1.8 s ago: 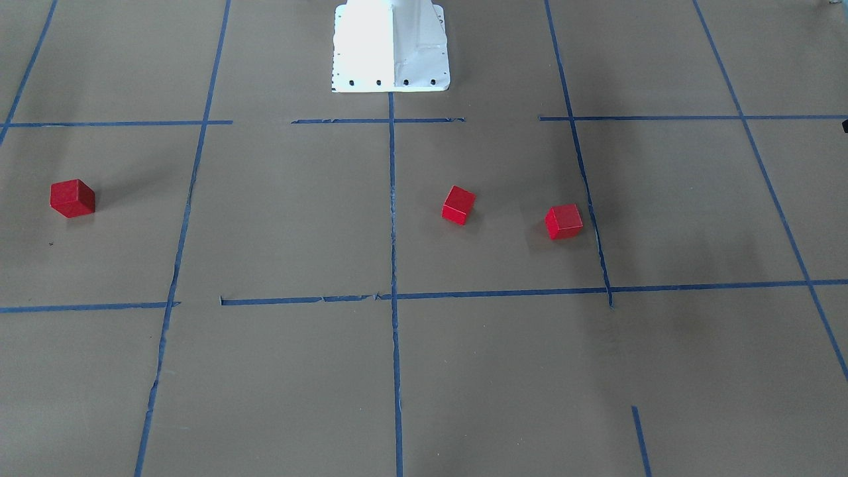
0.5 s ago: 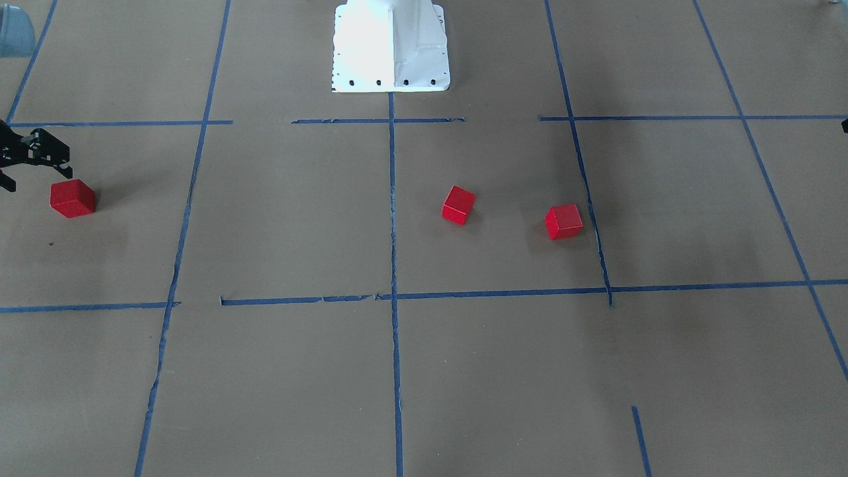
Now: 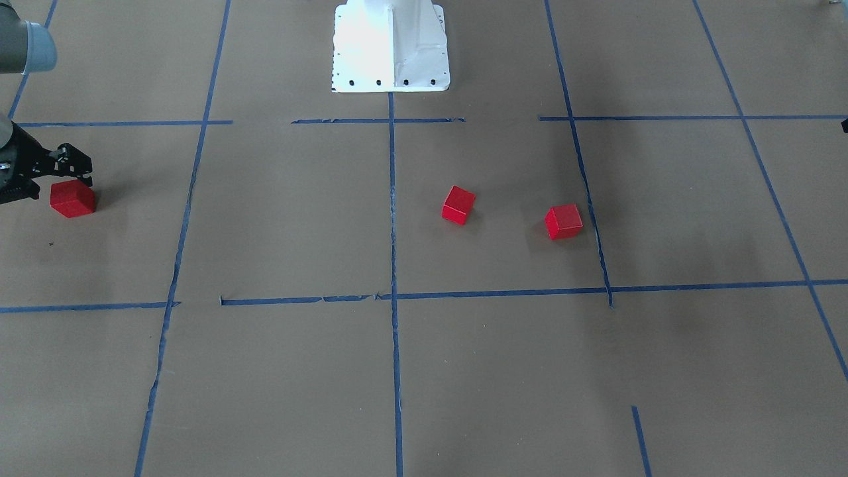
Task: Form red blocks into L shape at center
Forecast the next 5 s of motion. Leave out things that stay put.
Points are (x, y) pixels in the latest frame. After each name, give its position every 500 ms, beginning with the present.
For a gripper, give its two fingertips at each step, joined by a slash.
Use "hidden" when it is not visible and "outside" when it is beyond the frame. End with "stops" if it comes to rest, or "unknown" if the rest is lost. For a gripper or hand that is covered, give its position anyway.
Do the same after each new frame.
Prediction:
red cube: (73, 199) (73, 199) (122, 195) (195, 189) (244, 186) hidden hidden hidden (395, 186) stops
robot's right gripper: (92, 185)/(43, 197) (105, 197)/(58, 209) (102, 198)/(74, 205) (167, 190)/(138, 197) (309, 184)/(280, 187) (400, 189)/(373, 189) (411, 192)/(386, 191) (411, 188)/(385, 187) (417, 186)/(383, 186) (405, 188)/(354, 190) (242, 242)/(180, 250)

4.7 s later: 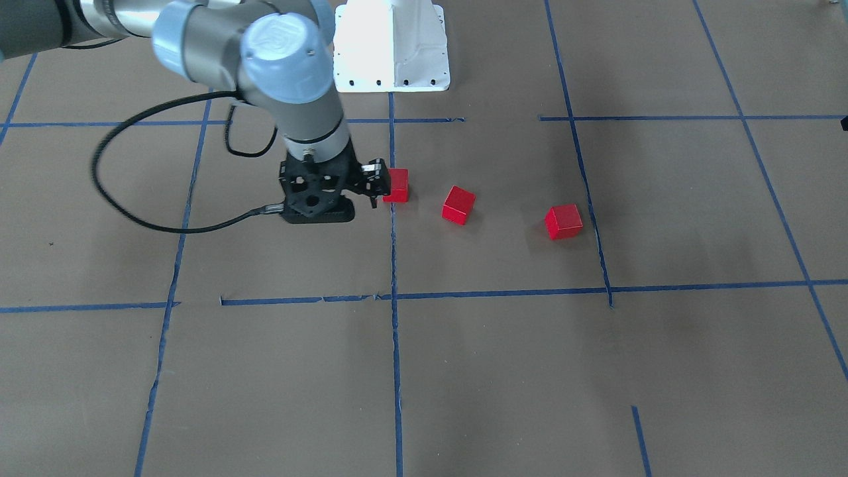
robot's left gripper: outside/(844, 125) outside outside/(845, 148) (778, 161)/(726, 144) (616, 163)/(568, 147) (519, 184)/(472, 171) (498, 207)/(454, 193) (479, 205)/(437, 192) (472, 212)/(434, 202) (473, 217)/(439, 208) (463, 220)/(437, 215)
robot's right gripper: (372, 201)/(317, 203) (161, 255)/(96, 269) outside outside outside stops

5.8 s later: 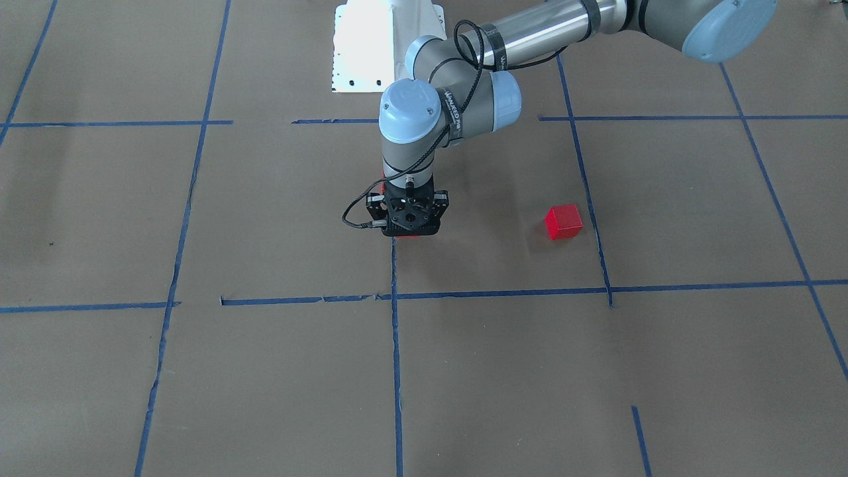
red cube: (409, 220) (400, 210) (396, 206) stops
robot's left gripper: (420, 228)/(394, 229) (410, 216)/(384, 217) (409, 213)/(383, 214) (408, 213)/(382, 213) (407, 212)/(381, 212) (407, 212)/(381, 211) (407, 211)/(378, 210) (419, 212)/(374, 211) (481, 213)/(431, 212) (582, 207)/(532, 209) (601, 216)/(555, 219)

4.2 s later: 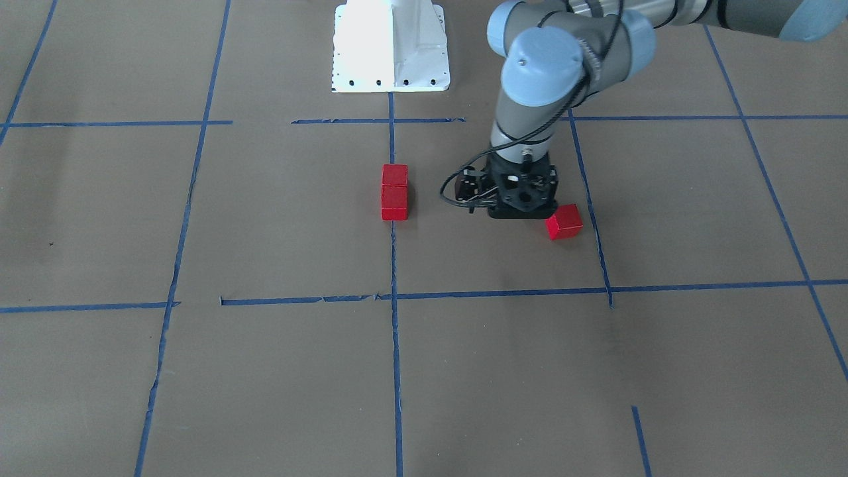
red cube: (563, 221) (563, 221) (563, 221) (561, 222) (559, 224) (535, 228) (498, 223) (461, 205) (443, 203) (424, 201) (422, 201)
robot's left gripper: (521, 211)/(471, 211) (595, 210)/(546, 211) (599, 218)/(554, 223) (587, 223)/(544, 228) (577, 223)/(540, 228) (546, 227)/(523, 236) (504, 221)/(494, 243) (457, 190)/(456, 214) (432, 188)/(431, 211) (424, 193)/(422, 216) (423, 193)/(421, 215)

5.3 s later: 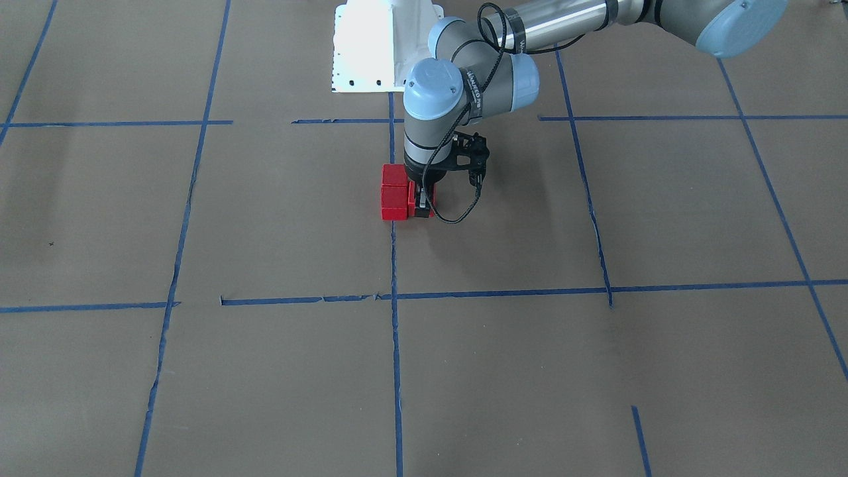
robot's left gripper: (423, 193)/(421, 215) (423, 194)/(422, 217) (425, 196)/(423, 219) (424, 197)/(422, 220) (423, 197)/(421, 220) (423, 197)/(420, 220) (423, 187)/(417, 224) (444, 169)/(432, 209) (523, 158)/(492, 189) (646, 178)/(599, 191) (806, 191)/(749, 187)

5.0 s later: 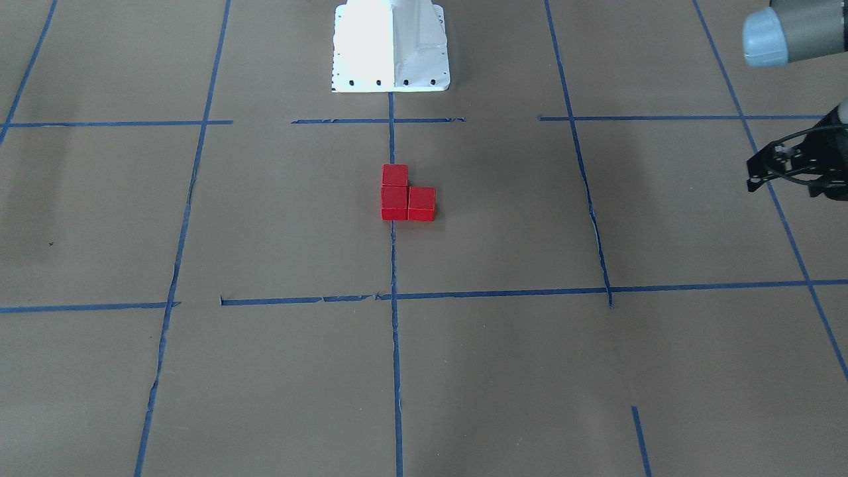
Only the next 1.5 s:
robot's left gripper: (806, 191)/(749, 187) outside/(834, 145) outside/(832, 132) outside/(834, 133)

